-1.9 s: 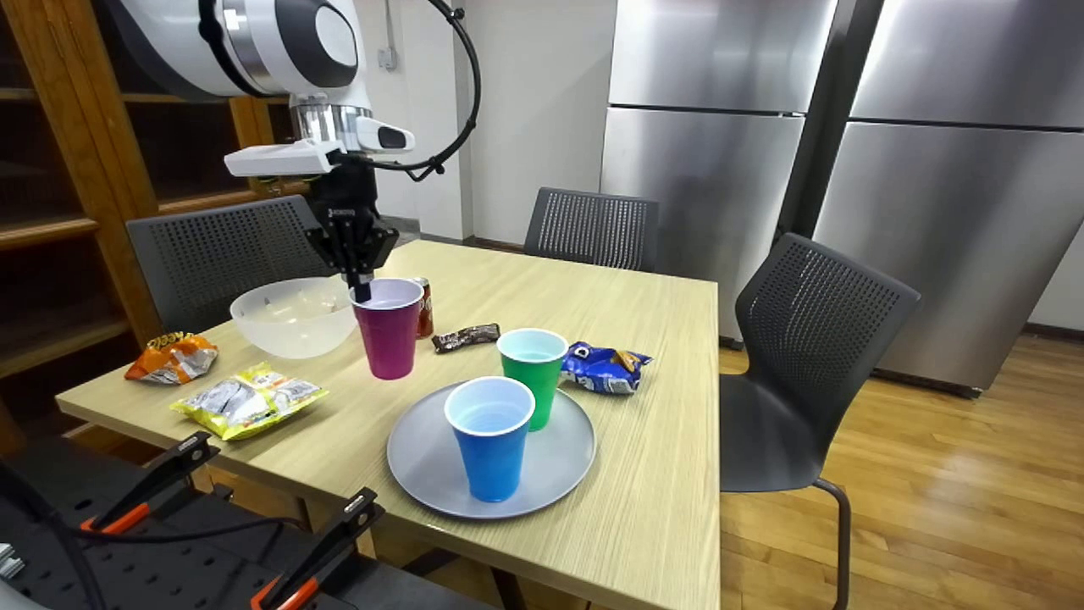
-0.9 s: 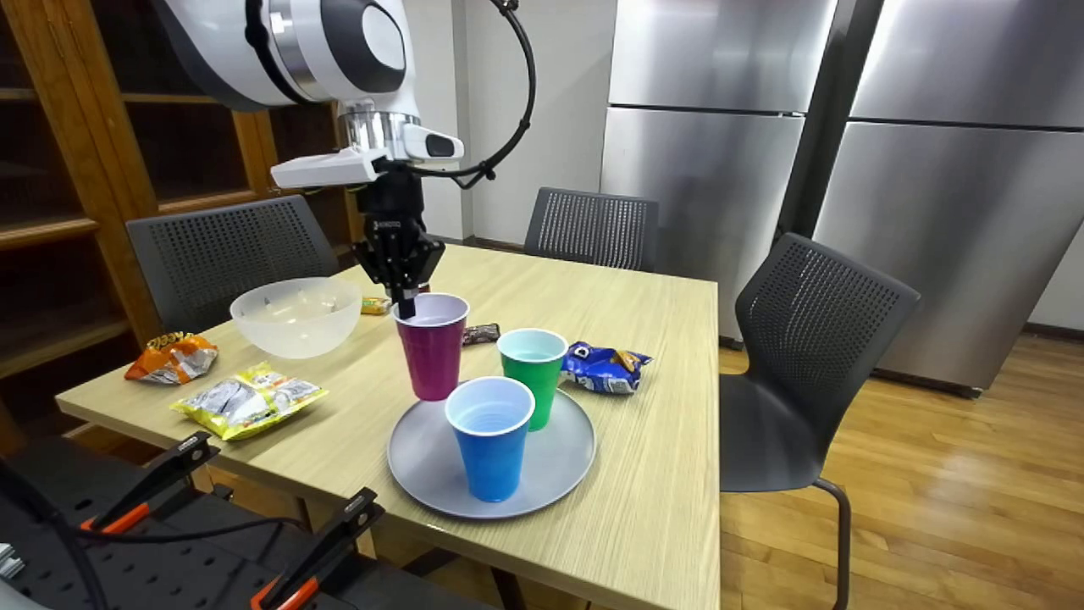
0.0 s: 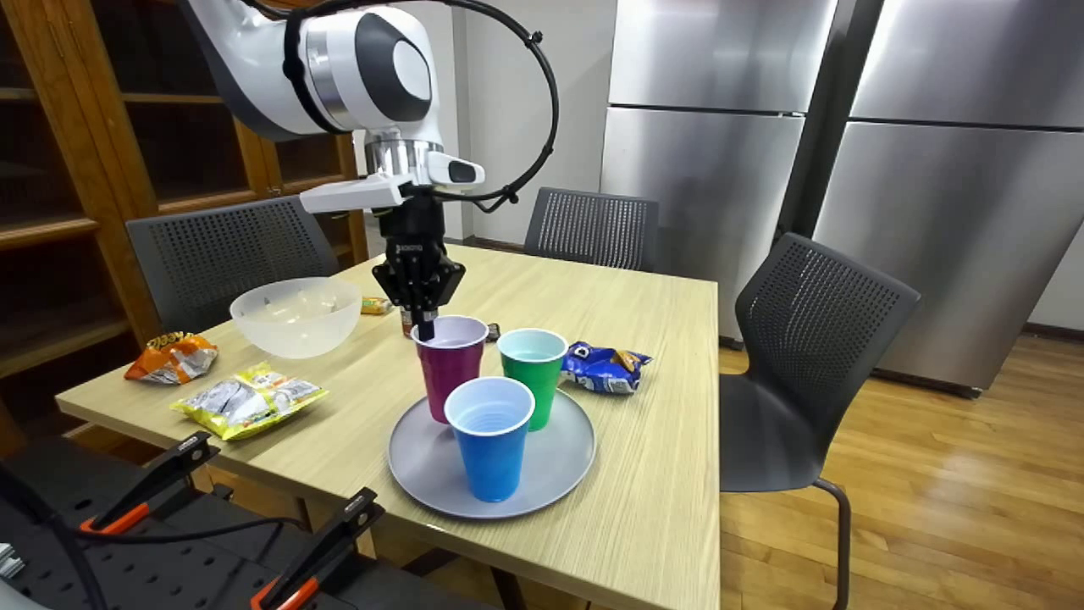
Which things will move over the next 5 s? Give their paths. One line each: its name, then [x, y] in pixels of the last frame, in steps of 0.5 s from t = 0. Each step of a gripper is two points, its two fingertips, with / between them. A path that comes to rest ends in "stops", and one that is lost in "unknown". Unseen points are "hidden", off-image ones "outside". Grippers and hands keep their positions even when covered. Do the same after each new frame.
purple plastic cup: [451, 366] [454, 376] [454, 382] [451, 386] stops
gripper: [426, 339]/[423, 339] [431, 347]/[428, 347] [430, 354]/[428, 354] [433, 358]/[424, 358] [448, 355]/[407, 353] [457, 333]/[400, 332] [464, 295]/[408, 295] [482, 271]/[429, 268] [517, 258]/[470, 249] [546, 265]/[508, 251] [568, 287]/[541, 268]

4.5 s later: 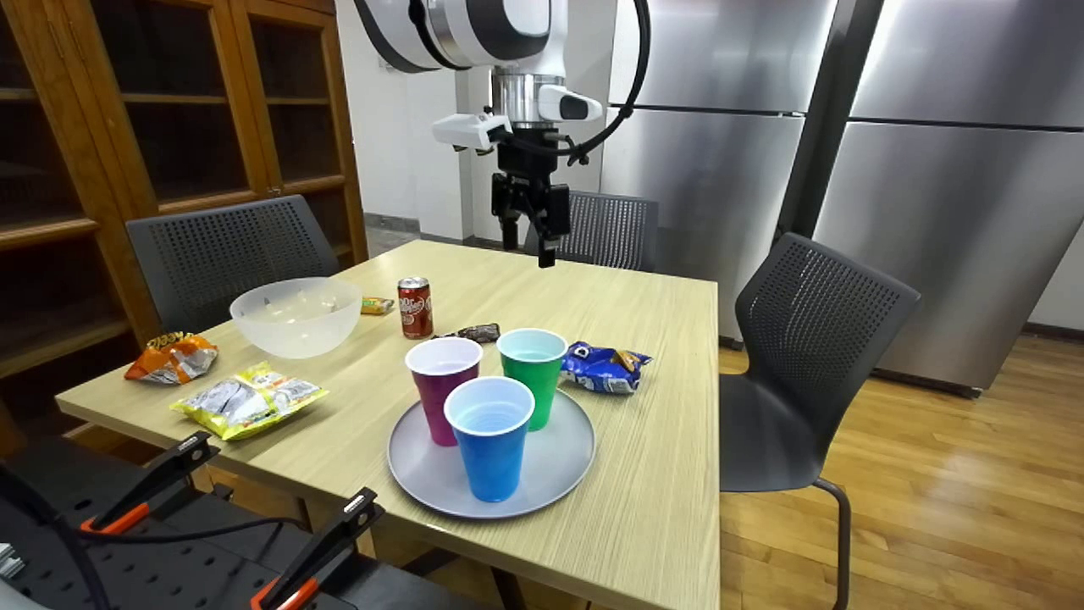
blue snack bag: [603, 368] [603, 368] [603, 368] [603, 368] [603, 368] [603, 368] [603, 368] [602, 365] [600, 336] [598, 300] [566, 265]
gripper: [547, 266]/[510, 252] [570, 289]/[543, 269] [594, 309]/[573, 288] [608, 333]/[591, 312] [610, 353]/[595, 332] [605, 365]/[593, 344] [605, 366]/[598, 351] [605, 361]/[603, 359] [608, 349]/[608, 349] [608, 300]/[608, 299] [579, 254]/[579, 254]

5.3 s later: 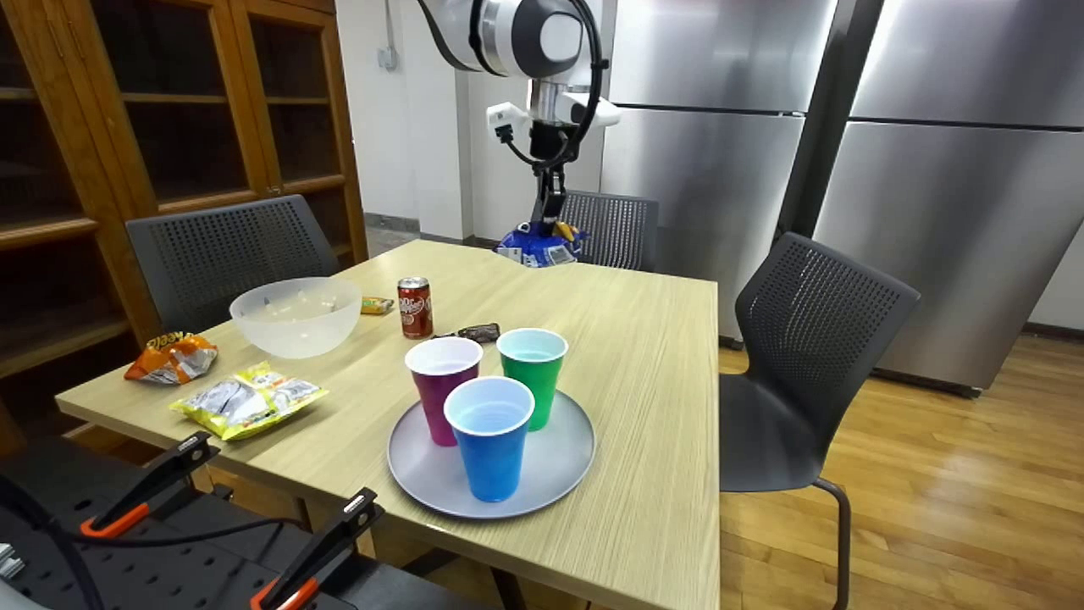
blue snack bag: [540, 246] [469, 231] [401, 230] [345, 238] [301, 260] [286, 286] [287, 300] [292, 309] [294, 314] stops
gripper: [549, 238]/[548, 237] [475, 220]/[475, 220] [407, 219]/[407, 218] [349, 224]/[348, 224] [302, 245]/[302, 245] [289, 277]/[289, 277] [291, 289]/[291, 289] [296, 300]/[296, 300] [299, 304]/[295, 303] [305, 294]/[286, 288] [302, 271]/[275, 264]

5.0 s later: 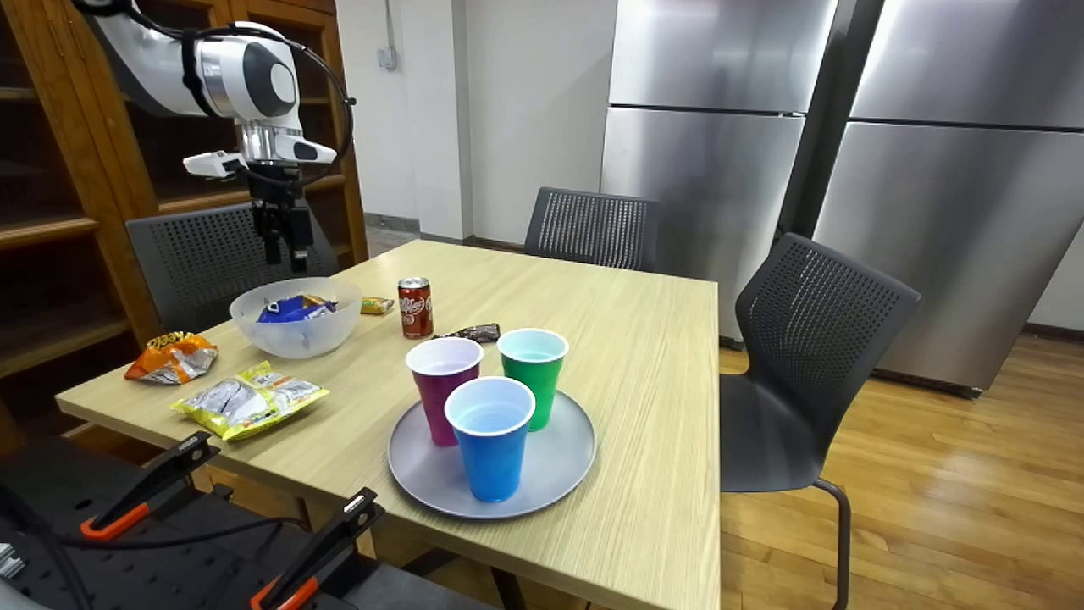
gripper: [302, 271]/[275, 264] [292, 267]/[263, 261] [278, 277]/[243, 274] [264, 298]/[224, 296] [269, 305]/[229, 304] [268, 308]/[231, 305] [246, 337]/[219, 329] [234, 366]/[219, 351] [224, 387]/[223, 365] [229, 403]/[239, 373] [232, 407]/[248, 376]

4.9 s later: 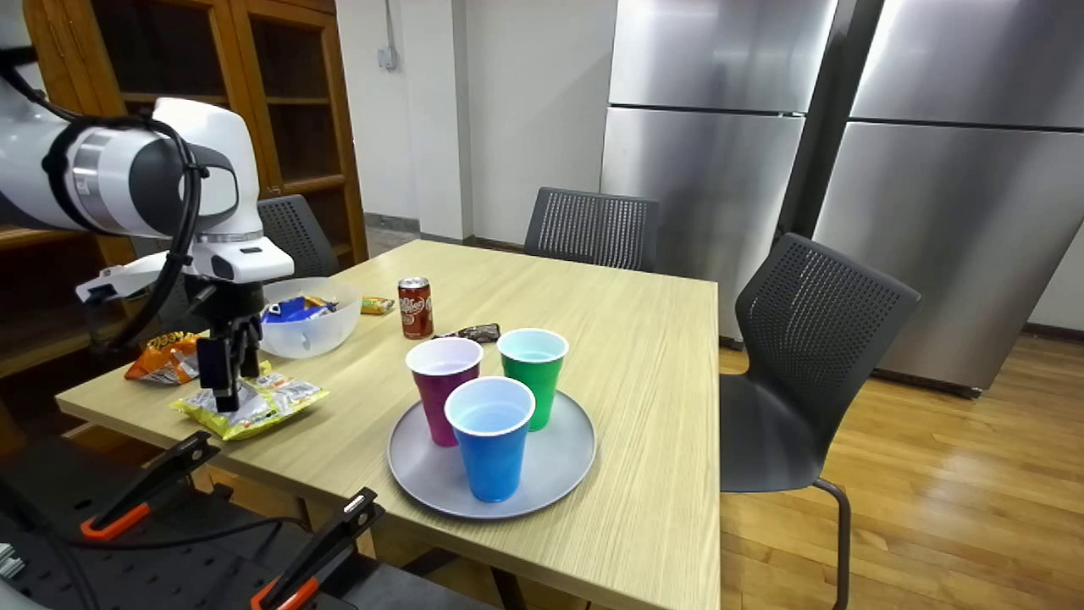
yellow snack bag: [249, 402] [249, 403] [247, 408] [247, 407] [242, 405] [243, 381] [245, 355] [251, 310] [257, 283] [270, 271] [285, 274]
gripper: [232, 407]/[246, 375] [235, 407]/[249, 380] [242, 402]/[246, 394] [244, 398]/[244, 397] [236, 395]/[236, 395] [230, 383]/[230, 383] [239, 343]/[239, 343] [244, 299]/[244, 299] [248, 270]/[248, 270] [262, 260]/[262, 260] [278, 264]/[278, 264]

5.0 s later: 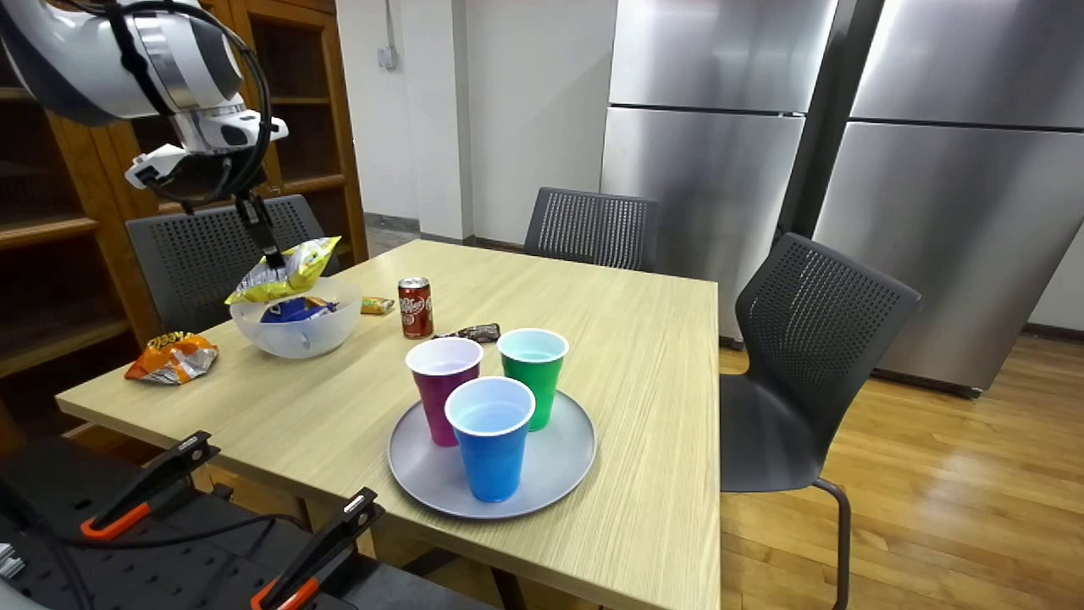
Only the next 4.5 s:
yellow snack bag: [285, 274] [288, 273] [292, 279] stops
gripper: [278, 264]/[278, 264] [283, 263]/[282, 263] [281, 266]/[281, 266] [296, 276]/[296, 276] [298, 285]/[298, 285] [298, 289]/[296, 286] [285, 280]/[277, 270] [272, 273]/[262, 261] [251, 283]/[239, 269] [218, 291]/[202, 277]

